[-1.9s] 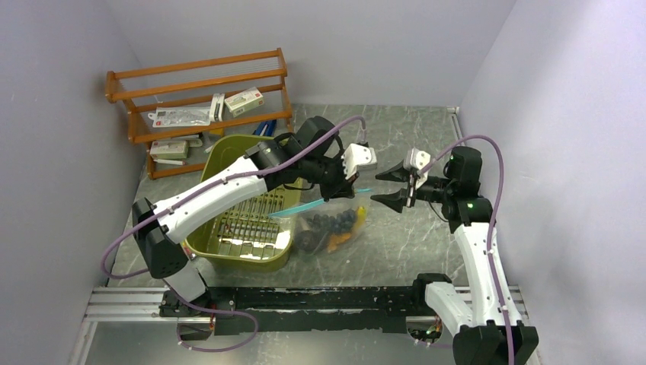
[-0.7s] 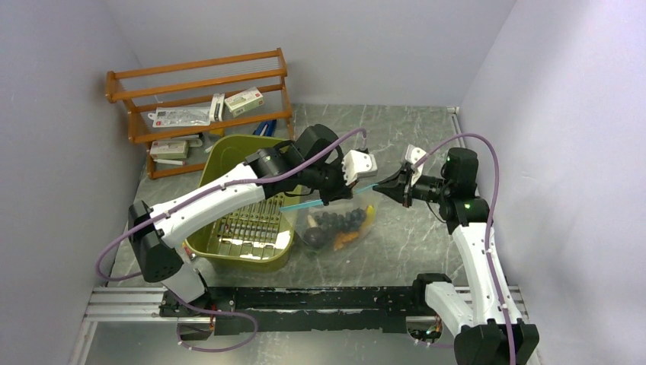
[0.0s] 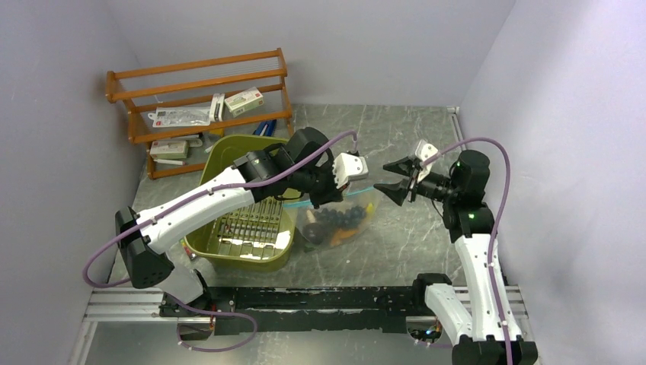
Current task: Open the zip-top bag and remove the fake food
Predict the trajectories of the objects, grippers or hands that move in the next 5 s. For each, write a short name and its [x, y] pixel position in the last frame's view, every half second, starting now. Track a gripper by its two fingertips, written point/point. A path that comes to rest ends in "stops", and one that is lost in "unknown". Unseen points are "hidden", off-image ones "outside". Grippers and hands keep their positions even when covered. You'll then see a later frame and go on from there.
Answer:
clear zip-top bag with blue seal: [334, 219] [340, 223] [338, 223] [342, 218] [358, 204] [368, 200] [376, 184] [376, 188] [374, 198] [371, 207] [369, 207]
dark fake grape bunch: [342, 216] [352, 222] [349, 221] [353, 217] [366, 201] [374, 196] [380, 183] [378, 188] [373, 199] [369, 209] [368, 209]
yellow fake banana: [362, 220] [370, 229] [368, 226] [372, 222] [380, 208] [390, 205] [398, 200] [397, 204] [392, 211] [388, 217] [386, 221]
robot's left gripper: [343, 200]/[343, 200] [351, 204]/[351, 204] [351, 203]/[351, 203] [346, 197]/[346, 197] [337, 192]/[337, 192] [335, 193]/[335, 193] [324, 173]/[340, 198] [336, 188]/[353, 188] [339, 197]/[354, 191] [348, 197]/[353, 195] [348, 197]/[354, 194]
robot's right gripper: [374, 183]/[383, 167] [368, 199]/[372, 178] [354, 199]/[354, 196] [358, 190]/[359, 189] [374, 173]/[375, 172] [382, 170]/[383, 169] [392, 164]/[393, 163] [378, 192]/[379, 192] [371, 202]/[372, 201] [370, 204]/[371, 203] [366, 209]/[366, 209]

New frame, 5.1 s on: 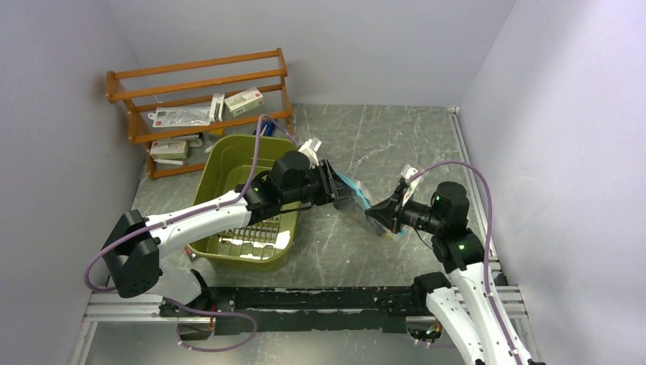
clear zip-top bag with blue seal: [367, 207] [366, 208] [366, 208] [366, 208] [366, 210] [365, 217] [363, 219] [363, 222] [363, 220] [366, 215] [379, 194]
dark fake grape bunch: [367, 210] [366, 211] [366, 211] [366, 211] [366, 214] [364, 224] [362, 227] [361, 228] [361, 226] [364, 222] [373, 204]
yellow fake banana: [385, 223] [384, 225] [384, 225] [384, 225] [383, 227] [382, 236] [381, 234] [381, 234] [381, 232] [380, 233] [392, 216]
robot's left gripper: [348, 195]/[355, 193] [352, 194]/[354, 193] [347, 197]/[359, 191] [352, 195]/[355, 193] [352, 196]/[355, 194] [353, 197]/[353, 197] [351, 198]/[351, 198] [351, 198]/[351, 198] [351, 197]/[351, 197] [350, 198]/[350, 198] [371, 178]/[371, 178]
robot's right gripper: [365, 210]/[366, 209] [365, 210]/[366, 210] [365, 210]/[366, 209] [366, 210]/[366, 209] [365, 213]/[365, 212] [362, 217]/[368, 208] [368, 198]/[380, 194] [360, 204]/[370, 202] [354, 197]/[364, 194] [359, 202]/[360, 201] [393, 165]/[394, 165]

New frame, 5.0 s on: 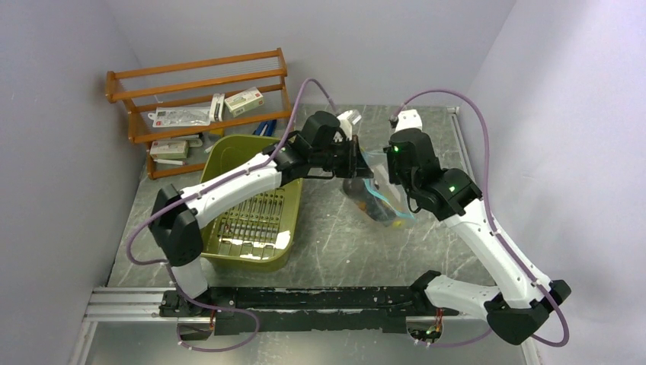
clear zip-top bag with blue seal: [380, 193] [377, 208] [370, 214] [367, 213] [367, 211] [365, 213] stops
dark fake grape bunch: [373, 203] [376, 207] [372, 212] [369, 212] [368, 211] [367, 212] [365, 213] [364, 214] stops
yellow fake banana: [393, 215] [402, 229] [395, 234] [393, 233] [390, 231] [388, 232] [387, 233] [386, 233] [387, 233] [385, 233] [380, 238]
robot's left gripper: [374, 177]/[374, 177] [348, 195]/[348, 195] [323, 190]/[335, 191] [346, 210]/[354, 210] [352, 211]/[361, 209] [353, 210]/[362, 208] [349, 215]/[357, 213] [350, 214]/[358, 213] [348, 214]/[357, 212] [349, 215]/[364, 210] [354, 212]/[367, 208]
robot's right gripper: [396, 162]/[397, 162] [378, 191]/[379, 190] [364, 197]/[365, 197] [360, 193]/[361, 194] [362, 183]/[366, 183] [361, 181]/[381, 185] [345, 197]/[355, 198] [349, 199]/[352, 199] [353, 196]/[354, 196] stops

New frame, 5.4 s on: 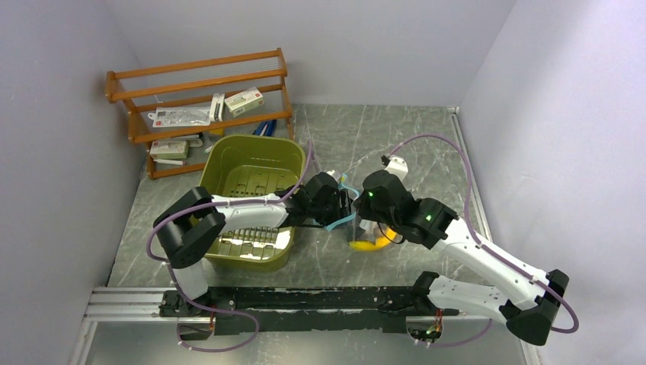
dark fake grape bunch: [357, 217] [357, 217] [357, 217] [357, 217] [356, 217] [353, 216] [350, 216] [348, 217] [344, 219] [341, 222] [339, 218]
robot's left gripper: [344, 227]/[359, 225] [350, 229]/[360, 227] [350, 227]/[350, 227] [347, 222]/[347, 222] [351, 225]/[366, 224] [358, 227]/[361, 227] [350, 223]/[352, 223] [338, 229]/[347, 229] [344, 233]/[349, 233] [344, 224]/[344, 224] [335, 221]/[335, 221]
robot's right gripper: [356, 202]/[357, 202] [356, 201]/[357, 202] [357, 203]/[358, 203] [358, 205]/[358, 205] [357, 205]/[358, 205] [358, 206]/[358, 206] [363, 210]/[364, 210] [363, 211]/[364, 211] [361, 214]/[362, 214] [365, 218]/[366, 218] [367, 220]/[368, 220]

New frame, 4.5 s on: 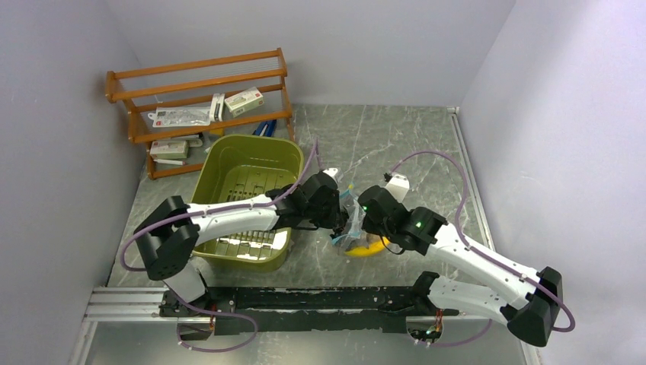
dark fake grape bunch: [341, 222] [339, 217] [338, 213] [336, 210] [330, 202] [312, 184] [256, 173] [263, 179] [274, 185] stops
robot's left gripper: [343, 224]/[343, 224] [334, 219]/[334, 219] [343, 214]/[343, 214] [334, 202]/[334, 202] [330, 196]/[330, 196] [309, 173]/[309, 173] [251, 162]/[251, 162] [251, 174]/[251, 174] [263, 179]/[277, 174] [272, 168]/[287, 166] [331, 201]/[341, 204]
robot's right gripper: [366, 219]/[366, 219] [366, 220]/[367, 220] [352, 202]/[353, 202] [357, 202]/[358, 203] [358, 206]/[359, 207] stops

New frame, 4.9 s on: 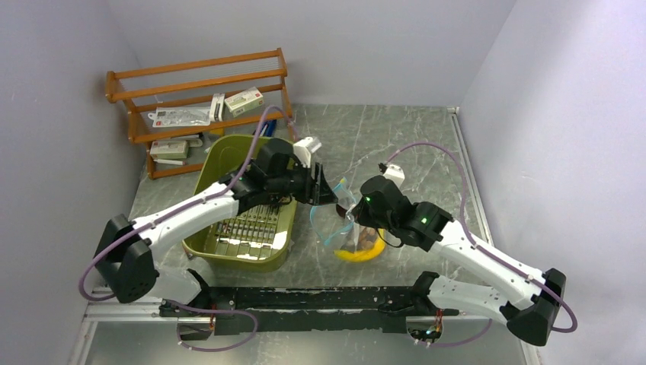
clear zip-top bag with blue seal: [348, 222] [355, 222] [358, 222] [359, 223] [363, 223] [367, 222] [368, 221] [365, 220] [362, 218] [362, 220] [363, 223]
robot's left gripper: [327, 197]/[337, 200] [345, 224]/[355, 228] [344, 221]/[360, 222] [342, 211]/[363, 208] [351, 211]/[371, 205] [355, 208]/[373, 199] [353, 209]/[371, 200] [353, 212]/[372, 204] [361, 211]/[376, 205] [363, 217]/[379, 211] [365, 222]/[378, 217]
robot's right gripper: [354, 210]/[355, 211] [358, 205]/[359, 206] [362, 203]/[363, 203] [357, 207]/[358, 207] [356, 208]/[357, 209] [350, 203]/[366, 206] [401, 187]/[408, 191] [389, 212]/[394, 215] [375, 220]/[380, 222] [391, 208]/[396, 210] [377, 214]/[381, 216]

